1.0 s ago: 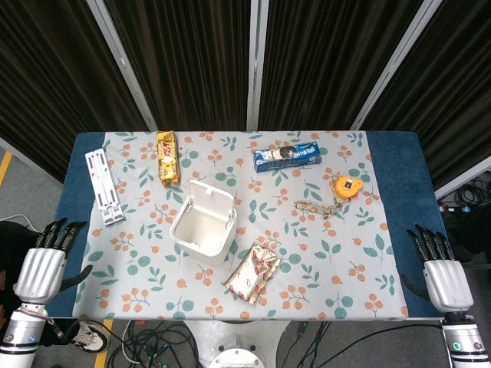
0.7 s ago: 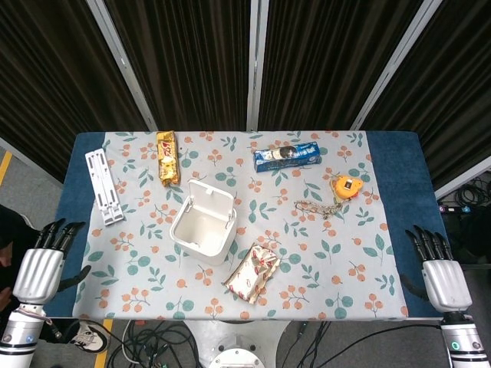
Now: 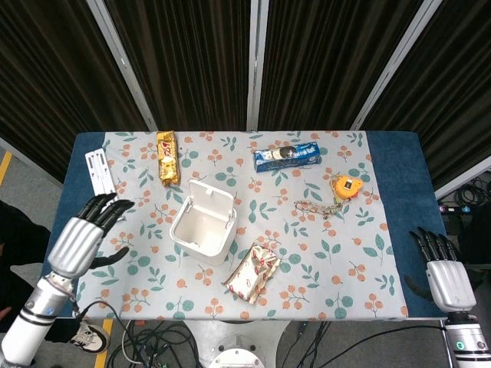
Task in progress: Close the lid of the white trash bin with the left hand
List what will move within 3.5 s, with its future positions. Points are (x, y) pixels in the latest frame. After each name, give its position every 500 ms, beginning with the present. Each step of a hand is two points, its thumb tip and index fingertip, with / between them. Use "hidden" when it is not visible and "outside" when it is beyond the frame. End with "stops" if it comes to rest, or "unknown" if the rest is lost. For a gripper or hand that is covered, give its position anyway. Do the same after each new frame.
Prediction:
left robot hand: (127, 249)/(134, 203) (188, 223)/(206, 179) (197, 227)/(222, 186) (190, 247)/(218, 208) (183, 261)/(211, 223) (178, 268)/(204, 230) (179, 272)/(203, 234) (178, 270)/(200, 231)
right robot hand: (405, 277)/(410, 232) (404, 278)/(409, 233) (404, 278)/(409, 233) (401, 278)/(406, 234) (399, 278)/(403, 235) stops

